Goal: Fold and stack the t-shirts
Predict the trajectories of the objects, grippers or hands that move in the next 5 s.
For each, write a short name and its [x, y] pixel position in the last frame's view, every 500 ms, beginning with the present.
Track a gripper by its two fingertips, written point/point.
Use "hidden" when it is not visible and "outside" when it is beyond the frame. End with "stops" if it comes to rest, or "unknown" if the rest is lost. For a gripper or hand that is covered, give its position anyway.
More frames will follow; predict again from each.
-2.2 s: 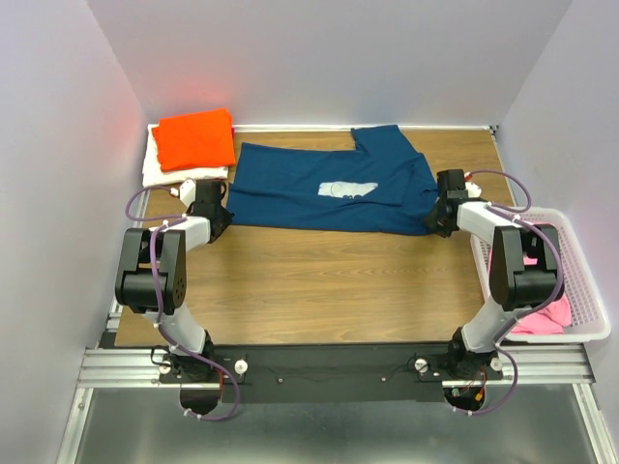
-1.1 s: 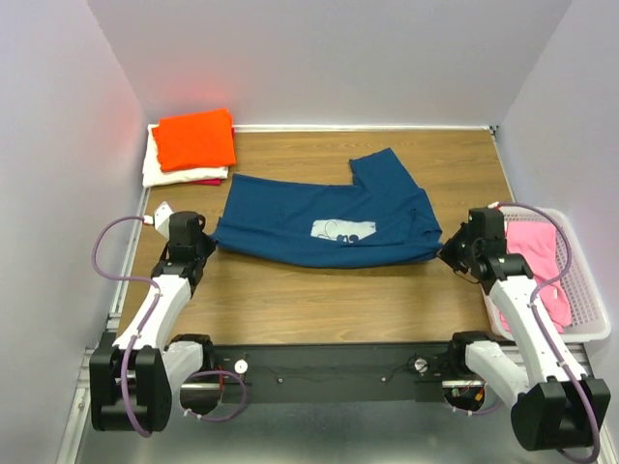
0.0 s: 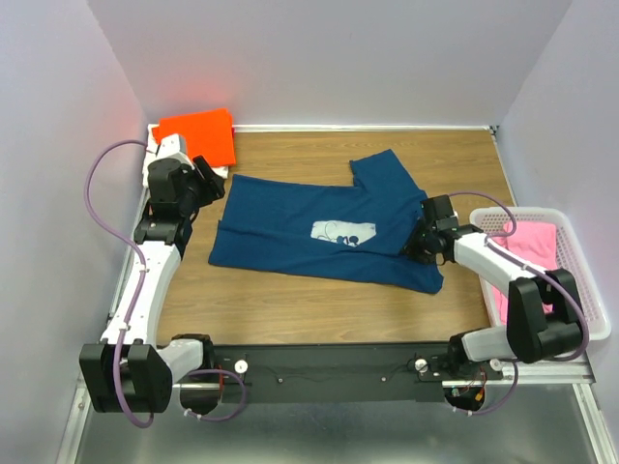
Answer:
robot's left gripper: [205, 184]/[222, 178] [211, 187]/[228, 182] [212, 189]/[228, 184] [213, 189]/[230, 185] [214, 190]/[231, 186] [215, 192]/[232, 187] [216, 200]/[232, 195] [240, 229]/[253, 222] [238, 238]/[249, 230] [234, 224]/[241, 219] [238, 222]/[238, 222]
robot's right gripper: [401, 252]/[409, 256] [396, 249]/[403, 254] [396, 242]/[396, 242] [387, 217]/[387, 217] [370, 208]/[370, 208] [361, 205]/[361, 205] [350, 197]/[370, 205] [364, 206]/[385, 216] [373, 235]/[393, 245] [376, 241]/[396, 251] [379, 250]/[398, 260]

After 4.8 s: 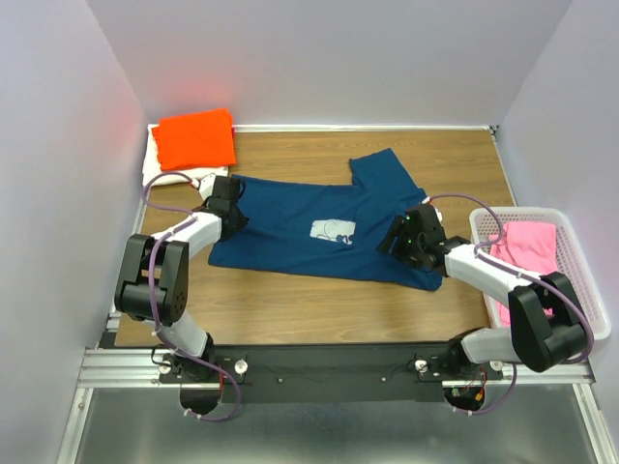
dark blue t-shirt with white print: [332, 226] [332, 226] [332, 226] [332, 226] [331, 226] [331, 225] [332, 225] [333, 225] [333, 228] [339, 239] [340, 242]
robot's left gripper: [236, 225]/[239, 224] [237, 219]/[237, 219] [232, 221]/[238, 216] [236, 224]/[236, 224] [234, 218]/[234, 218] [231, 215]/[231, 215] [228, 215]/[236, 210] [245, 237]/[250, 234] [245, 250]/[250, 247] [253, 268]/[258, 266] [245, 198]/[251, 194]
robot's right gripper: [378, 248]/[398, 258] [379, 251]/[399, 262] [379, 251]/[399, 262] [379, 251]/[399, 262] [380, 250]/[399, 261] [380, 249]/[400, 261] [383, 247]/[404, 258] [378, 237]/[399, 246] [380, 240]/[400, 249] [386, 252]/[408, 261] [373, 199]/[396, 207]

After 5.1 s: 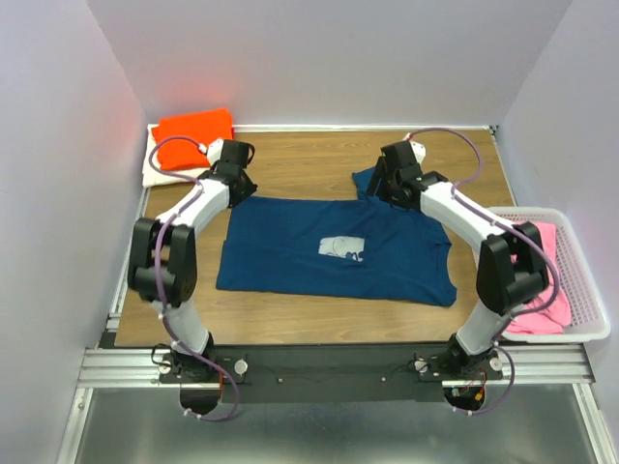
dark blue t-shirt with white print: [340, 242] [340, 242] [340, 242] [340, 242] [340, 242] [340, 242] [340, 241] [339, 241] [338, 238] [335, 226] [333, 226]
robot's left gripper: [242, 194]/[247, 190] [234, 187]/[239, 184] [232, 192]/[239, 187] [233, 194]/[241, 189] [237, 193]/[239, 192] [237, 193]/[237, 193] [238, 192]/[238, 192] [239, 191]/[239, 191] [235, 189]/[235, 189] [226, 184]/[226, 184] [224, 176]/[224, 176]
robot's right gripper: [372, 191]/[394, 199] [386, 182]/[407, 190] [393, 181]/[414, 190] [393, 182]/[414, 191] [397, 179]/[417, 188] [396, 171]/[415, 179] [392, 164]/[410, 170] [389, 166]/[395, 168] [397, 158]/[397, 158] [402, 145]/[402, 145] [413, 150]/[413, 150]

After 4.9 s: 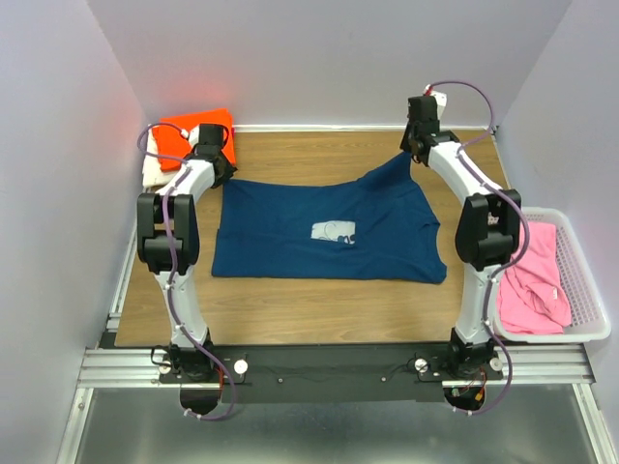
dark blue t-shirt with white print: [334, 225] [330, 231] [328, 237] [328, 239] [328, 241] stops
robot's left gripper: [225, 177]/[225, 177] [223, 184]/[223, 184] [218, 194]/[218, 194] [218, 206]/[218, 206] [217, 214]/[217, 214] [218, 226]/[218, 226] [218, 226]/[218, 226] [218, 225]/[218, 225] [217, 226]/[223, 222] [218, 209]/[224, 206] [222, 205]/[227, 202]
robot's right gripper: [411, 145]/[411, 145] [421, 176]/[421, 176] [427, 199]/[427, 199] [428, 210]/[428, 210] [428, 229]/[428, 229] [427, 249]/[427, 249] [424, 261]/[424, 261] [420, 257]/[420, 257] [410, 257]/[424, 266] [402, 223]/[413, 228] [396, 222]/[406, 227]

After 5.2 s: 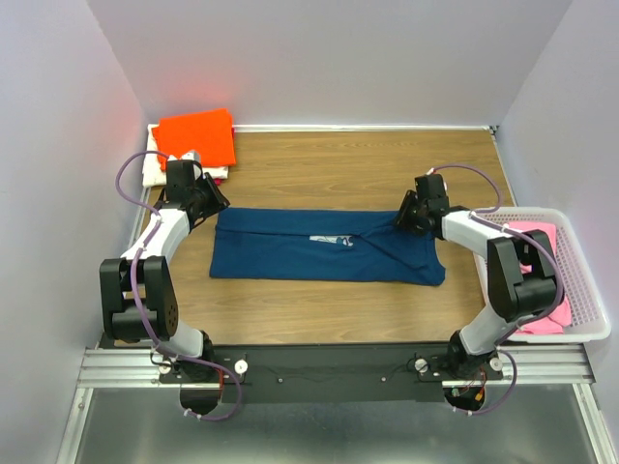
robot's left gripper: [223, 204]/[228, 202] [223, 204]/[228, 202] [224, 205]/[229, 202] [227, 205]/[232, 203] [239, 206]/[245, 204] [299, 218]/[305, 218] [337, 235]/[343, 236] [346, 238]/[351, 240] [351, 243]/[356, 245] [350, 246]/[355, 248] [339, 241]/[343, 242]
robot's right gripper: [393, 223]/[403, 227] [390, 225]/[390, 225] [377, 226]/[377, 226] [362, 253]/[362, 253] [363, 244]/[377, 249] [399, 232]/[410, 236] [399, 238]/[406, 240] [405, 239]/[405, 239] [412, 255]/[412, 255] [414, 270]/[415, 270] [411, 251]/[419, 255]

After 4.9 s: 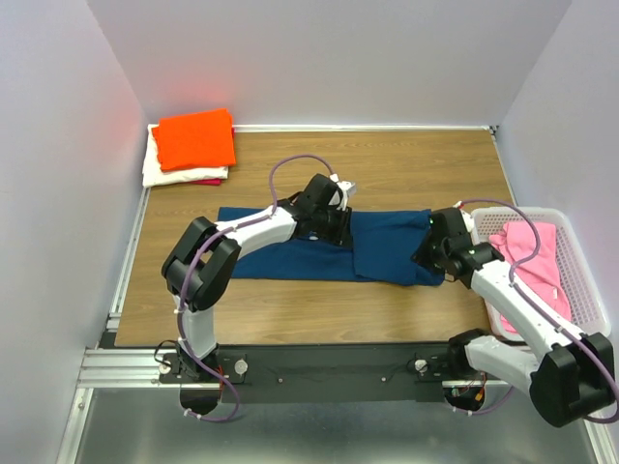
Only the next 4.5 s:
dark blue t-shirt with white print: [327, 246] [327, 246] [327, 246] [327, 246] [327, 245] [331, 246] [339, 251] [346, 255] [348, 252] [348, 247]
robot's left gripper: [346, 243]/[351, 244] [310, 249]/[312, 249] [311, 237]/[313, 237] [306, 227]/[307, 227] [304, 238]/[306, 238] [304, 249]/[305, 249] [345, 270]/[347, 271] [346, 234]/[350, 235] [311, 257]/[313, 257] [312, 257]/[315, 258]
robot's right gripper: [413, 257]/[420, 261] [403, 243]/[410, 247] [398, 208]/[405, 211] [409, 223]/[413, 225] [408, 221]/[413, 224] [402, 207]/[407, 210] [372, 168]/[380, 171] [378, 153]/[397, 159] [403, 198]/[407, 200] [394, 192]/[399, 193]

